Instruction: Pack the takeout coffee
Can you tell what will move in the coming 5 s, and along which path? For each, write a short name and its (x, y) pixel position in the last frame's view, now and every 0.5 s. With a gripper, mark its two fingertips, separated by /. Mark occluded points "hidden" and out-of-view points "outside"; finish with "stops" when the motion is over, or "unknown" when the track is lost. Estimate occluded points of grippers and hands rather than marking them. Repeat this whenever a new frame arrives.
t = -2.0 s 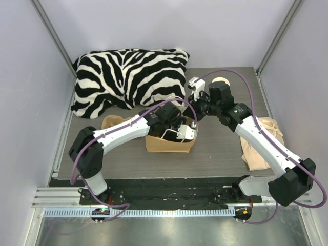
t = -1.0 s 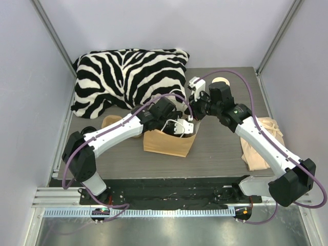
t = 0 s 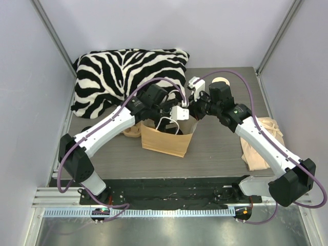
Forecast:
brown paper bag: (169, 131) (169, 130) (172, 124) (182, 128) (189, 137) (192, 140) (199, 137) (207, 135) (215, 133) stops
coffee cup with black lid: (174, 133) (175, 132) (178, 130) (184, 134) (193, 141) (200, 146) (209, 146) (214, 145) (220, 144) stops
brown pulp cup carrier: hidden hidden (170, 129) (175, 134) (183, 142) (190, 146) (200, 144) hidden hidden hidden hidden
robot's left gripper: (172, 115)/(171, 133) (167, 101)/(170, 121) (152, 89)/(162, 107) (137, 81)/(153, 93) (148, 91)/(158, 99) (165, 99)/(173, 104) (172, 107)/(178, 110) (179, 112)/(183, 115) (187, 113)/(189, 114) (186, 118)/(188, 119) (183, 118)/(186, 120)
robot's right gripper: (187, 110)/(187, 110) (187, 110)/(187, 110) (189, 109)/(189, 109) (197, 114)/(197, 113) (202, 123)/(203, 122) (207, 126)/(207, 125) (219, 123)/(220, 123) (234, 123)/(234, 123) (239, 127)/(239, 127) stops

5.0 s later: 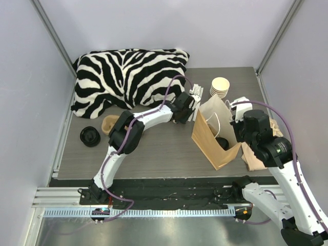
brown paper bag: (216, 133) (216, 133) (216, 133) (214, 134) (213, 135) (207, 140) (199, 145) (197, 148) (196, 147) (195, 144) (195, 144)
coffee cup with black lid: (221, 145) (221, 145) (220, 145) (220, 146) (218, 147) (212, 149) (202, 152) (199, 153) (199, 152) stops
brown pulp cup carrier: hidden hidden hidden hidden hidden (205, 146) (194, 152) (191, 155) hidden hidden hidden
white wrapped straw: (193, 101) (193, 101) (193, 101) (189, 98) (184, 94) (172, 87) (170, 91) (173, 112) (168, 113) (160, 100) (160, 75)
robot's left gripper: (183, 118)/(186, 120) (182, 118)/(184, 120) (181, 117)/(184, 120) (183, 119)/(183, 120) (181, 115)/(181, 115) (164, 97)/(164, 97) (142, 103)/(142, 104) (142, 125)/(142, 125) (138, 125)/(138, 125) (133, 117)/(133, 117) (140, 100)/(140, 100)
robot's right gripper: (238, 128)/(238, 128) (237, 128)/(237, 128) (237, 128)/(237, 128) (236, 128)/(236, 128) (235, 129)/(236, 129) (227, 131)/(227, 131) (211, 131)/(211, 131) (205, 130)/(205, 129) (205, 129)/(206, 128) (202, 130)/(210, 119) (208, 113)/(223, 99)

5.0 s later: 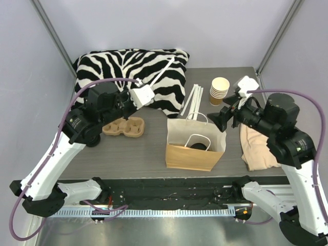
white wrapped straw: (160, 74) (184, 76) (187, 59) (183, 49) (181, 45) (184, 48) (192, 55) (207, 98) (207, 115) (206, 129) (202, 138)
robot's left gripper: (140, 100)/(140, 100) (160, 98)/(160, 98) (164, 86)/(164, 86) (163, 80)/(163, 80) (166, 78)/(166, 78) (168, 80)/(168, 80) (144, 76)/(162, 93) (117, 87)/(137, 97) (118, 89)/(138, 99) (122, 90)/(141, 100) (123, 90)/(142, 101)
robot's right gripper: (208, 113)/(223, 99) (204, 77)/(219, 68) (194, 52)/(200, 51) (189, 43)/(193, 44) (184, 38)/(186, 39) (184, 37)/(184, 38) (195, 42)/(195, 42) (208, 88)/(208, 87) (204, 106)/(204, 105) (203, 122)/(203, 121) (199, 132)/(200, 131)

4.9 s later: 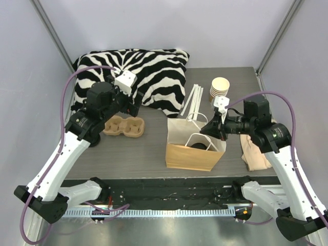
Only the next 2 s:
white wrapped straw: (204, 135) (194, 148) hidden hidden hidden
robot's left gripper: (123, 90)/(142, 101) (125, 91)/(143, 101) (124, 90)/(143, 99) (128, 81)/(145, 89) (109, 89)/(124, 88)
robot's right gripper: (201, 130)/(201, 130) (196, 135)/(198, 130) (195, 112)/(198, 106) (199, 68)/(213, 61) (227, 76)/(245, 76)

